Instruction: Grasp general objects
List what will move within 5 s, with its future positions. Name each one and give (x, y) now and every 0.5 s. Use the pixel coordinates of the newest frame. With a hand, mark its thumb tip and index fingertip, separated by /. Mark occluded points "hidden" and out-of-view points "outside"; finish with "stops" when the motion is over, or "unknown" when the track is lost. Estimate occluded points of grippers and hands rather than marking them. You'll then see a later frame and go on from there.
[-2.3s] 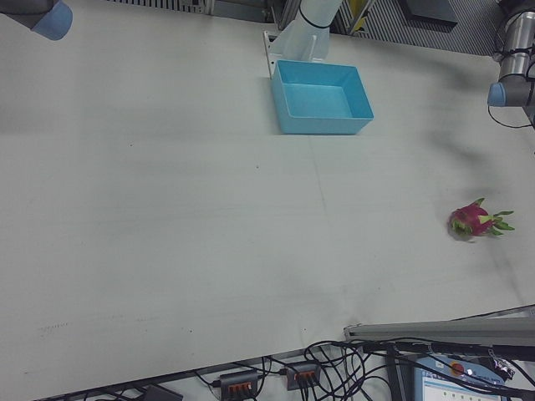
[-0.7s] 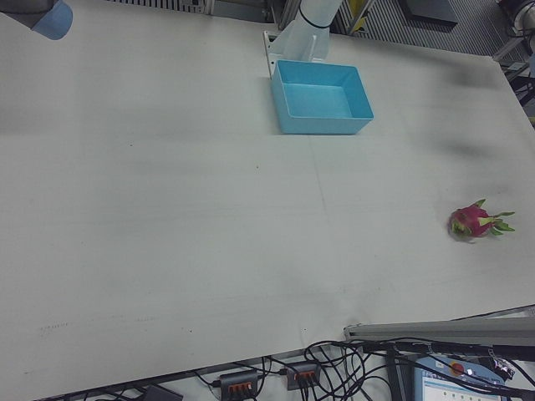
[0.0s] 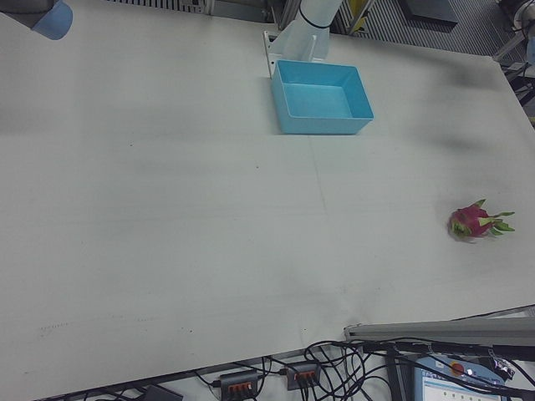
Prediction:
white robot hand: outside (487, 167)/(517, 217) (483, 172)/(512, 222) (476, 179)/(502, 231) (468, 184)/(495, 236) (461, 186)/(490, 240) (459, 189)/(483, 234) (460, 192)/(479, 226) (459, 193)/(482, 234) (458, 194)/(485, 242) (457, 196)/(487, 249)

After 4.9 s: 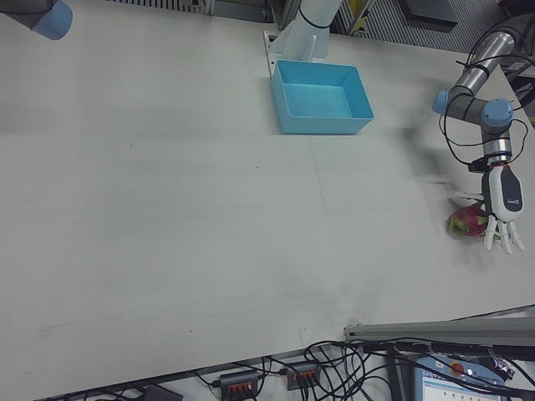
pink dragon fruit: (474, 221) (474, 221) (473, 221) (473, 222) (472, 223) (472, 223) (475, 221) (481, 216) (487, 211) (486, 207) (485, 204)
white robot hand: (457, 195)/(487, 249) (456, 196)/(487, 249) (454, 197)/(487, 250) (451, 198)/(487, 253) (449, 199)/(486, 254) (449, 198)/(474, 243) (452, 196)/(471, 236) (456, 192)/(478, 231) (461, 188)/(484, 226) (458, 182)/(485, 221) (454, 175)/(485, 216)

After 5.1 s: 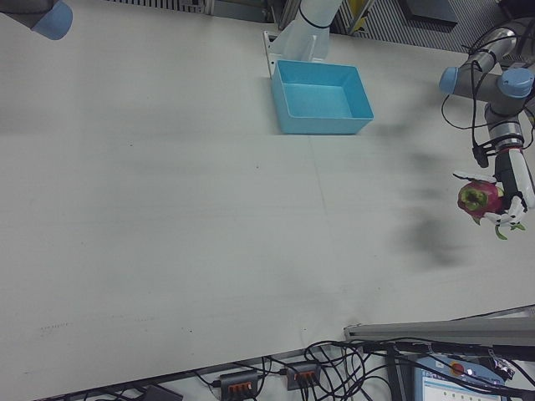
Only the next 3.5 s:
pink dragon fruit: (485, 203) (454, 177) (424, 152) (392, 125) (354, 99) (340, 86) (331, 81) (325, 85)
white robot hand: (453, 173)/(485, 215) (436, 147)/(450, 184) (418, 122)/(416, 153) (398, 96)/(380, 122) (365, 77)/(343, 93) (351, 66)/(328, 78) (342, 62)/(317, 71) (338, 66)/(310, 70)

